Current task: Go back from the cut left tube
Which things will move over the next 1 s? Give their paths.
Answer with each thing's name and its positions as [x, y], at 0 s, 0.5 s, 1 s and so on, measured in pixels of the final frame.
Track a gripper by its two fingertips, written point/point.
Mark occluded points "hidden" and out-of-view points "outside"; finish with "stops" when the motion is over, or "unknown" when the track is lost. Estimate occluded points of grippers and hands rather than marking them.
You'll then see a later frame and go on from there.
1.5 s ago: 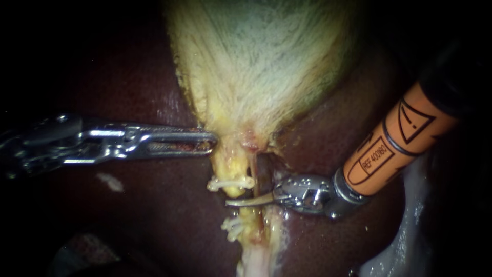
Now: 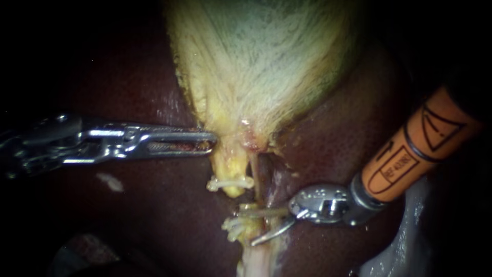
right gripper: [235, 212]/[251, 245] [285, 174]/[297, 215] [302, 159]/[313, 202]

